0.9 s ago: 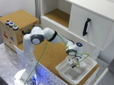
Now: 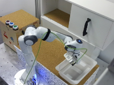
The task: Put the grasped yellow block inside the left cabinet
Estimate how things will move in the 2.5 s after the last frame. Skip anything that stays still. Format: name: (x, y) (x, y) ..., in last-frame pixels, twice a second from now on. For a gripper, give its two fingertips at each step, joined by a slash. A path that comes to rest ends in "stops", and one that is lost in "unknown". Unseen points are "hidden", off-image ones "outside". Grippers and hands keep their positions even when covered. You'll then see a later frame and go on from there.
yellow block: (75, 63) (67, 57) (58, 52) (51, 46) (49, 39) (47, 33)
gripper: (73, 61)/(72, 59) (66, 54)/(64, 52) (58, 49)/(56, 48) (53, 45)/(51, 44) (49, 39)/(46, 38) (48, 31)/(46, 31)

